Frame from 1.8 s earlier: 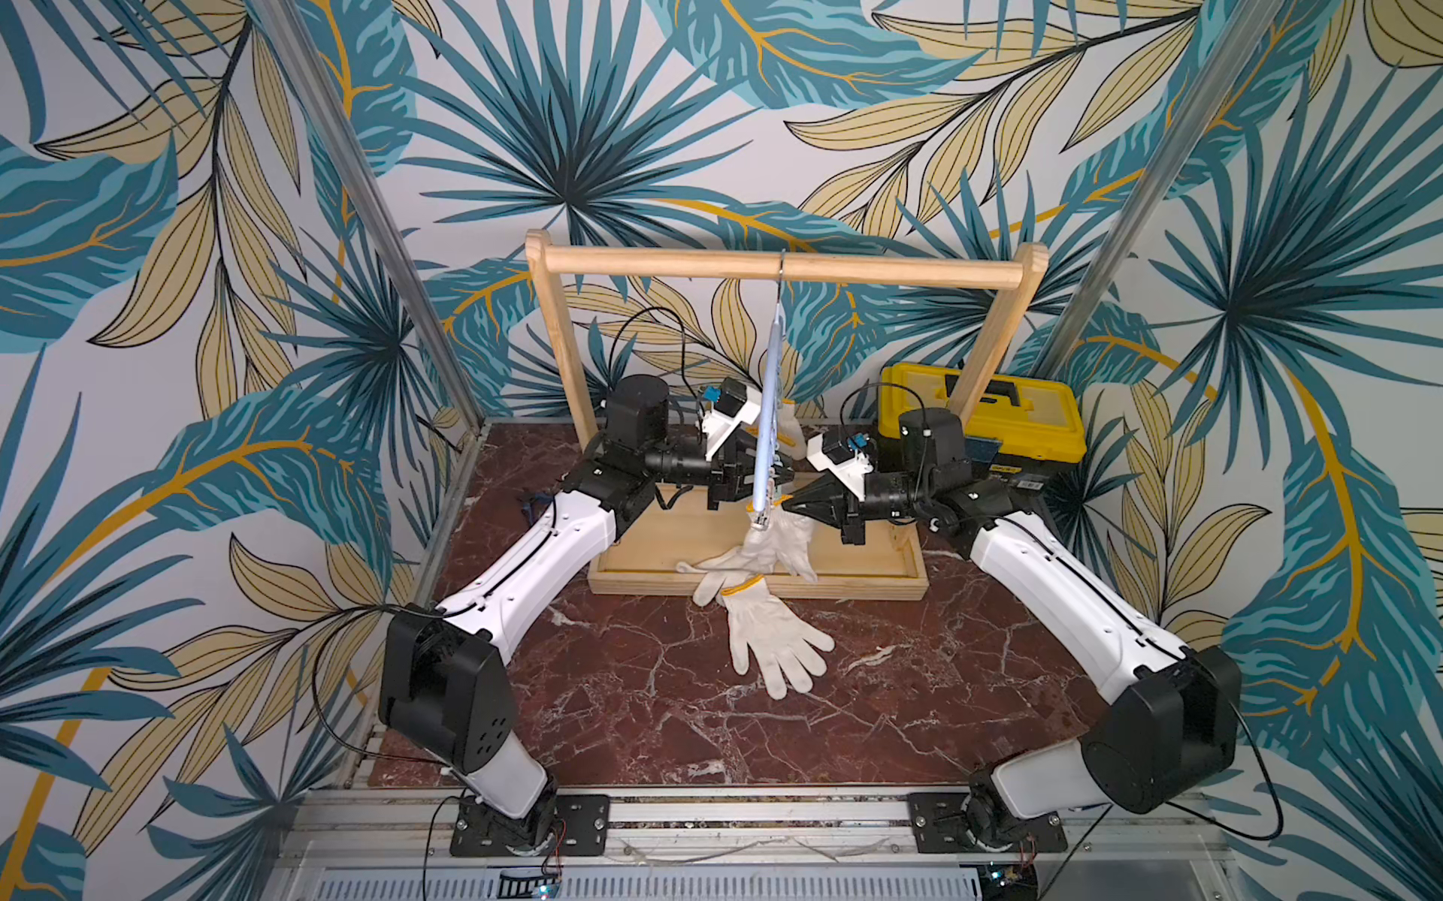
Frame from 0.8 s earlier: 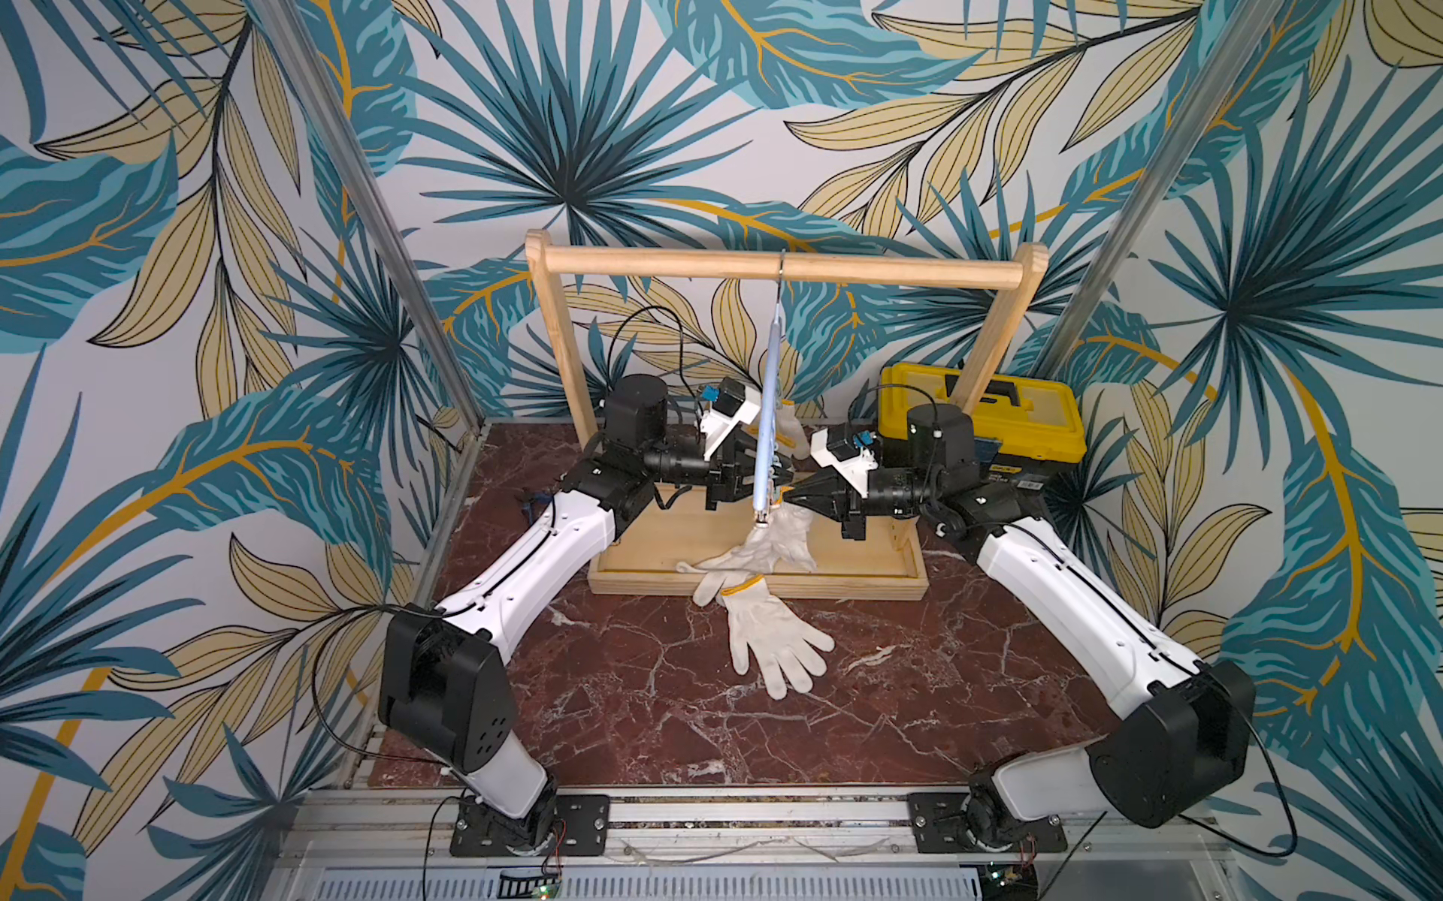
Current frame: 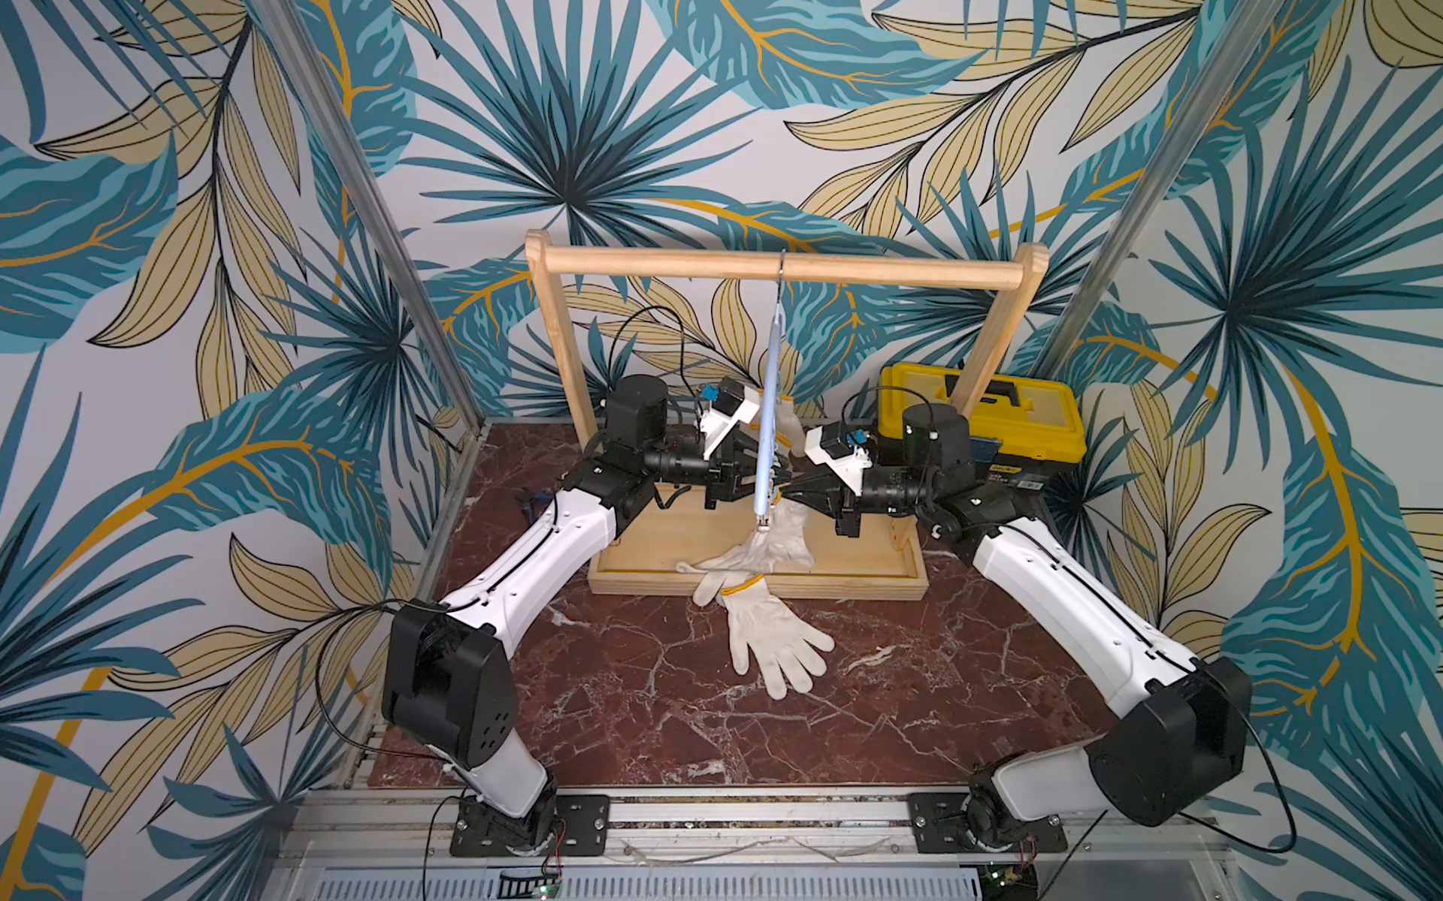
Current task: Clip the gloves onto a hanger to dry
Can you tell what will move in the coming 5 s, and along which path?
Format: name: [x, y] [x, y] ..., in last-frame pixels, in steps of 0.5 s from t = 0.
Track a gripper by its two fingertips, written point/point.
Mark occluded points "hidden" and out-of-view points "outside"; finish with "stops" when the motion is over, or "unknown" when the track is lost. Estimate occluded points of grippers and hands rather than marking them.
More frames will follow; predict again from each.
white glove with yellow cuff: [780, 527] [776, 534] [773, 536] [772, 530] [777, 532] [780, 532] [771, 528] [763, 518] [769, 498] stops
robot's left gripper: [790, 466]/[791, 477] [790, 465]/[791, 476] [789, 463]/[791, 474] [789, 460]/[791, 471] [788, 461]/[790, 472] [787, 461]/[790, 472] [785, 460]/[789, 476] [753, 464]/[771, 499] [701, 533]/[730, 560] [676, 578]/[709, 595] [675, 573]/[709, 587]
robot's right gripper: [780, 492]/[781, 491] [776, 500]/[777, 499] [777, 494]/[778, 493] [778, 491]/[778, 490] [781, 489]/[781, 488] [782, 488]/[782, 487] [781, 488]/[785, 475] [793, 510]/[809, 485] [792, 561]/[806, 547] [770, 582]/[782, 574] [752, 585]/[764, 577]

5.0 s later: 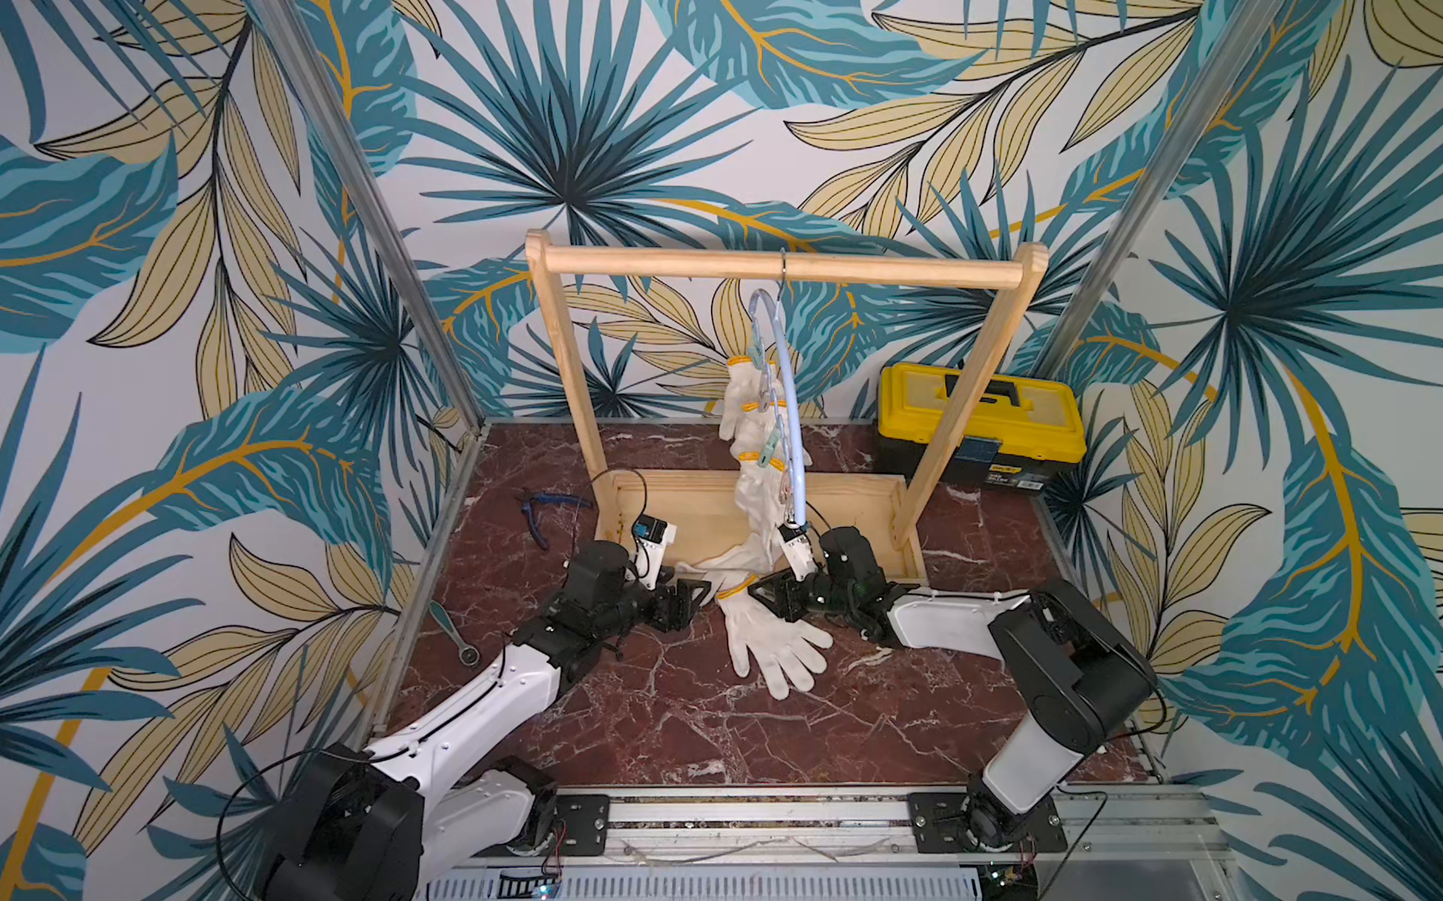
light blue clip hanger: [782, 403] [767, 401] [746, 393] [737, 390] [740, 392] [749, 396] [762, 401] [772, 402] [781, 402] [789, 400] [797, 399]
white glove with yellow cuff: [755, 435] [751, 435] [783, 442] [786, 445] [785, 446] [782, 437] [773, 437] [763, 436] [757, 435] stops
white glove with yellow cuff: [740, 396] [749, 396] [797, 395] [807, 397] [807, 396] [794, 392] [791, 392] [767, 392] [745, 392] [730, 393] [724, 395]
robot's left gripper: [675, 573]/[709, 587] [675, 574]/[709, 588] [674, 578]/[707, 591] [672, 580]/[706, 592] [676, 587]/[709, 598] [712, 590]/[738, 601] [729, 587]/[750, 601] [747, 565]/[758, 579] [752, 558]/[753, 561] [753, 567]/[753, 569] [761, 600]/[761, 601]
robot's right gripper: [752, 585]/[764, 577] [751, 580]/[759, 574] [758, 592]/[771, 582] [766, 619]/[776, 612] [778, 620]/[779, 620] [790, 618]/[790, 617] [785, 614]/[785, 614] [781, 609]/[781, 609] [781, 600]/[781, 600] [784, 615]/[795, 595] [798, 613]/[805, 587]

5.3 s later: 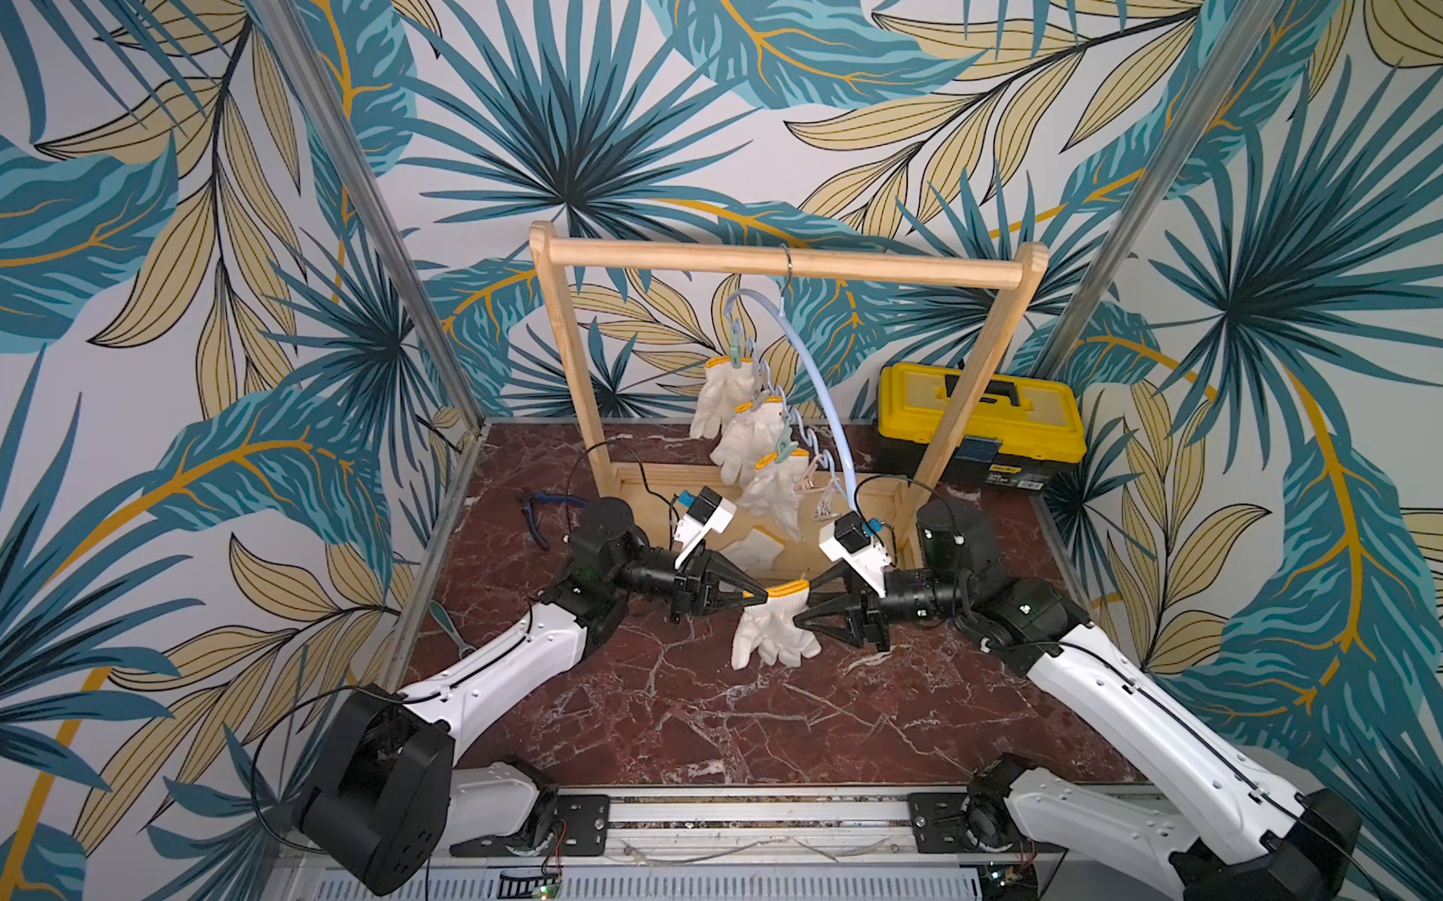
white glove with yellow cuff: [773, 626] [780, 631] [787, 633] [787, 630] [794, 625] [807, 616] [807, 613] stops
white glove with yellow cuff: [721, 396] [730, 394] [735, 392] [739, 392] [743, 392] stops
robot's left gripper: [767, 595]/[766, 597] [775, 599]/[774, 601] [779, 597]/[779, 599] [780, 594]/[779, 596] [781, 584]/[779, 596] [749, 507]/[753, 537] [767, 470]/[763, 501] [782, 461]/[774, 493] [787, 465]/[779, 499] stops
robot's right gripper: [793, 621]/[796, 595] [791, 615]/[793, 591] [792, 603]/[793, 596] [795, 599]/[795, 596] [799, 590]/[799, 589] [807, 582]/[807, 581] [803, 578]/[803, 576] stops

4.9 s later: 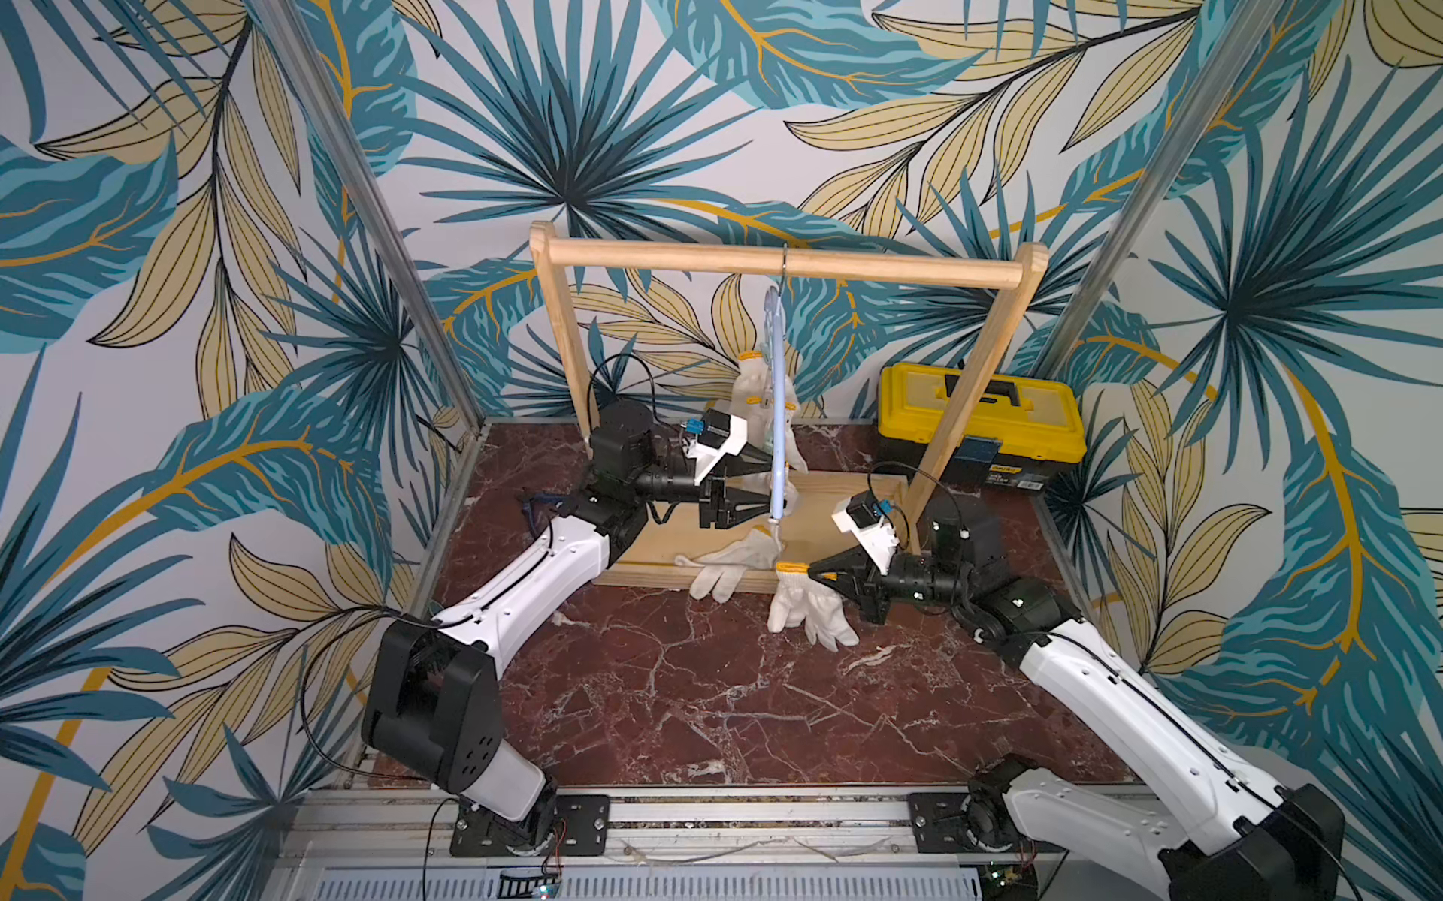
white glove with yellow cuff: [809, 604] [809, 604] [804, 598] [793, 575] [781, 554] [774, 545] [771, 543] [773, 537] [777, 542] [763, 530] [765, 538]
robot's left gripper: [785, 466]/[785, 503] [783, 467]/[785, 494] [782, 471]/[784, 482] [782, 474]/[783, 484] [779, 478]/[779, 487] [777, 479]/[777, 488] [777, 479]/[777, 488] [776, 478]/[776, 487] [776, 474]/[776, 494] [746, 468]/[758, 507] [678, 510]/[707, 532]
robot's right gripper: [810, 571]/[811, 569] [810, 570]/[811, 569] [809, 566]/[810, 565] [795, 532]/[796, 531] [782, 510]/[783, 508] [778, 510]/[779, 508] [777, 507]/[778, 505] [778, 501]/[778, 499] [779, 496]/[782, 486] [792, 524]/[804, 499] [815, 562]/[834, 541]

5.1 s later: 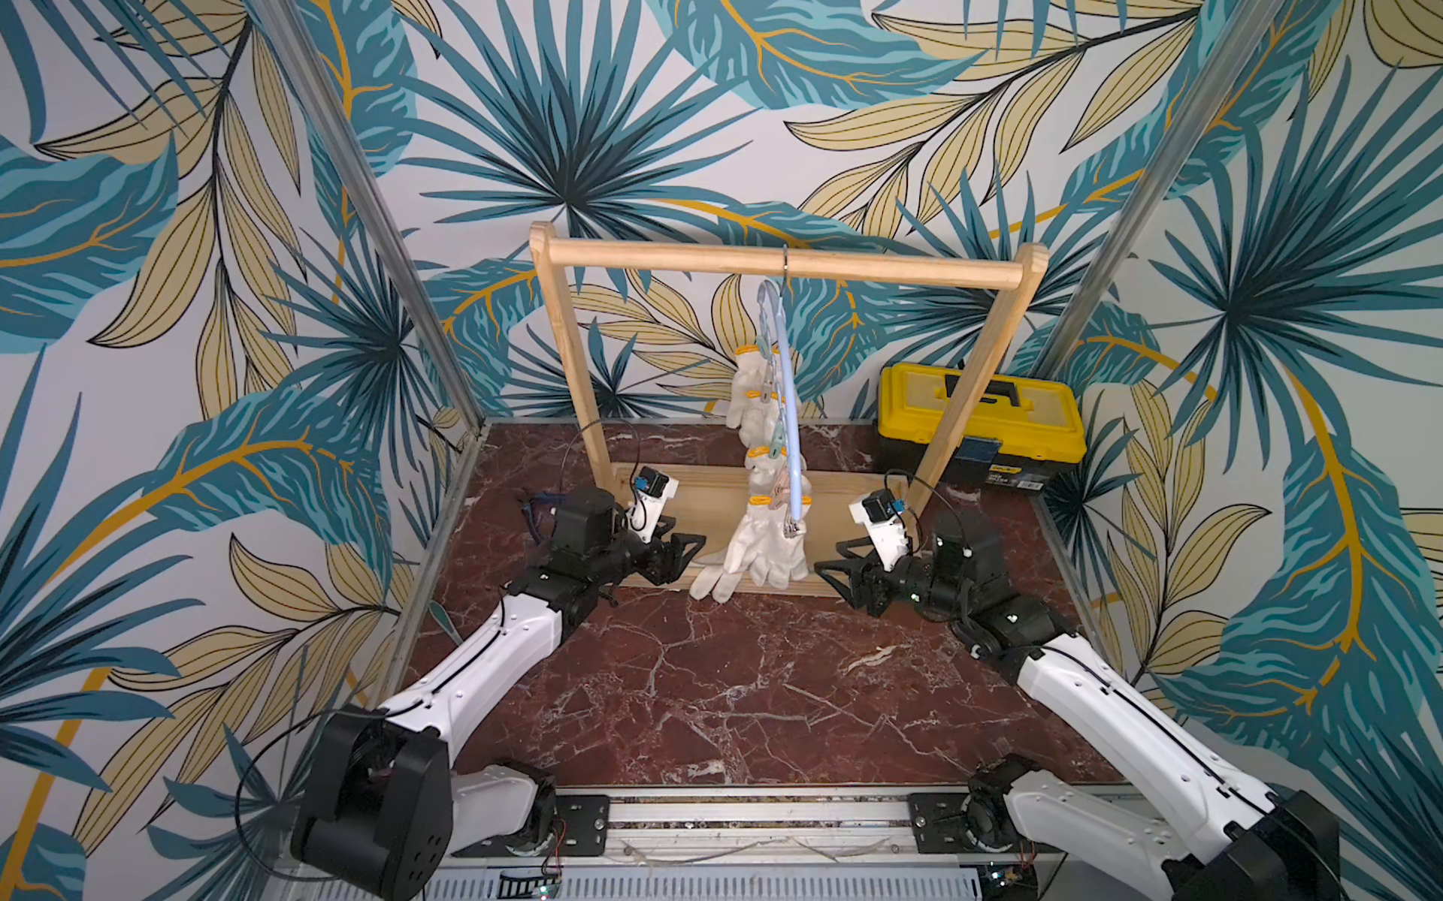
white glove with yellow cuff: [767, 541] [773, 537] [780, 533] [787, 529] [790, 529] [802, 528] [801, 521] [805, 524] [803, 522] [797, 522] [789, 524]
white glove with yellow cuff: [733, 563] [733, 563] [733, 563] [733, 563] [726, 563] [705, 582] [720, 667] [720, 679] stops
white glove with yellow cuff: [751, 385] [743, 382] [734, 379] [726, 376] [721, 381] [719, 383] [717, 384] [713, 385] [716, 384] stops
robot's left gripper: [675, 523]/[702, 540] [680, 543]/[701, 554] [672, 559]/[692, 568] [676, 554]/[694, 563] [692, 563]/[693, 564] [706, 556]/[707, 557] [709, 662]/[720, 668] [667, 605]/[699, 607] [614, 558]/[648, 550] [609, 561]/[643, 554] [610, 583]/[644, 576]
robot's right gripper: [817, 565]/[837, 546] [829, 575]/[850, 558] [825, 575]/[846, 559] [823, 575]/[844, 558] [823, 574]/[843, 558] [823, 596]/[843, 585] [804, 606]/[824, 602] [767, 630]/[787, 621] [730, 652]/[750, 638] [714, 649]/[732, 634] [721, 654]/[722, 652]

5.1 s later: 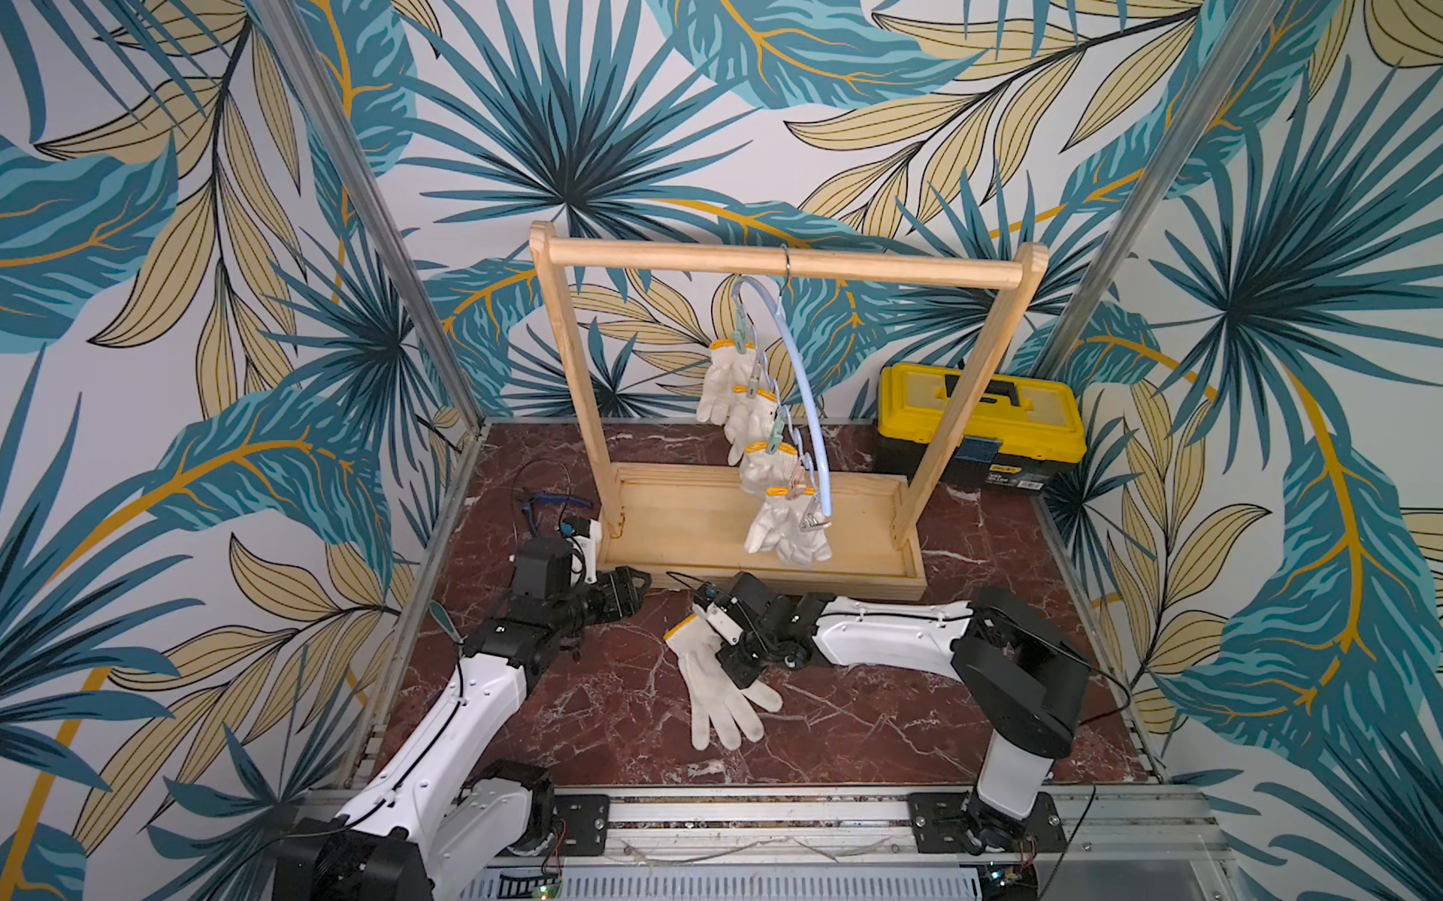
white glove with yellow cuff: [719, 680] [729, 637] [733, 606] [727, 596] [722, 593] [714, 589] [703, 583] [710, 574] [718, 581] [725, 601] [726, 599]
robot's left gripper: [615, 585]/[648, 579] [667, 572]/[687, 573] [701, 546]/[713, 563] [700, 536]/[714, 547] [703, 531]/[711, 542] [688, 517]/[703, 526] [698, 509]/[706, 519] [701, 512]/[703, 515] [708, 533]/[708, 533] [719, 573]/[718, 575] [715, 580]/[715, 582]
robot's right gripper: [722, 654]/[723, 653] [738, 609]/[739, 608] [738, 593]/[738, 592] [731, 588]/[732, 587] [724, 586]/[724, 585] [723, 577]/[723, 576] [709, 572]/[709, 571] [718, 566]/[719, 565] [732, 597]/[748, 568] [763, 621]/[778, 582] [731, 616]/[739, 577]

